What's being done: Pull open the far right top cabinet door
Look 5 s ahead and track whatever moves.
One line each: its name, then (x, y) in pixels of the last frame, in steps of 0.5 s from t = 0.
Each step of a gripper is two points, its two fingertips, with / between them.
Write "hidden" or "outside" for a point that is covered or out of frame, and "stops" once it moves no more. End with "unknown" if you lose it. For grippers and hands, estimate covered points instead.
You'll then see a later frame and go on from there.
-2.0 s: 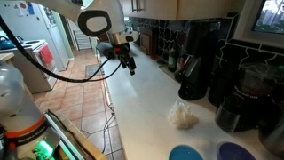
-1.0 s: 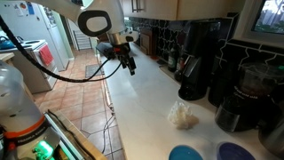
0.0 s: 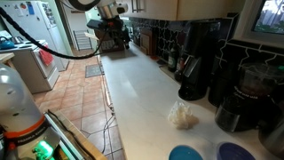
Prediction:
light wooden cabinet door with metal handle: (156, 9) (156, 9) (156, 9) (156, 9) (156, 9) (156, 9) (156, 9) (156, 9) (153, 9) (149, 9) (143, 9)
gripper: (128, 49)/(118, 46) (119, 27)/(107, 25) (126, 9)/(115, 8) (129, 7)/(118, 6) (131, 4)/(120, 3) (137, 5)/(126, 4) (140, 7)/(133, 7) (139, 6)/(137, 6) (136, 6)/(134, 6) (122, 6)/(120, 6) (111, 8)/(108, 8)

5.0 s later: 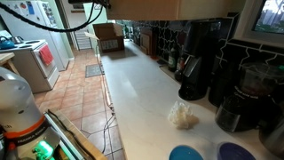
gripper: (111, 8)/(108, 8) (110, 25)/(100, 25) (98, 38)/(84, 35) (92, 17)/(82, 18) (92, 15)/(82, 17) (79, 12)/(72, 18) outside/(69, 3) outside outside outside/(91, 3) outside/(97, 5)

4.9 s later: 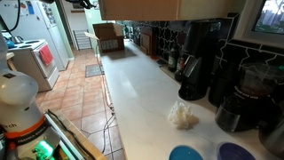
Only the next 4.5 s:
light wooden cabinet door with metal handle: (139, 10) (139, 10) (139, 10) (137, 10) (129, 10) (121, 11) (114, 13) (111, 13) stops
gripper: outside/(96, 5) outside/(102, 5) outside/(105, 7) outside/(103, 11) outside/(88, 11) outside/(90, 22) (75, 11)/(84, 36) (70, 10)/(81, 31) (82, 15)/(89, 28) (92, 18)/(95, 26)

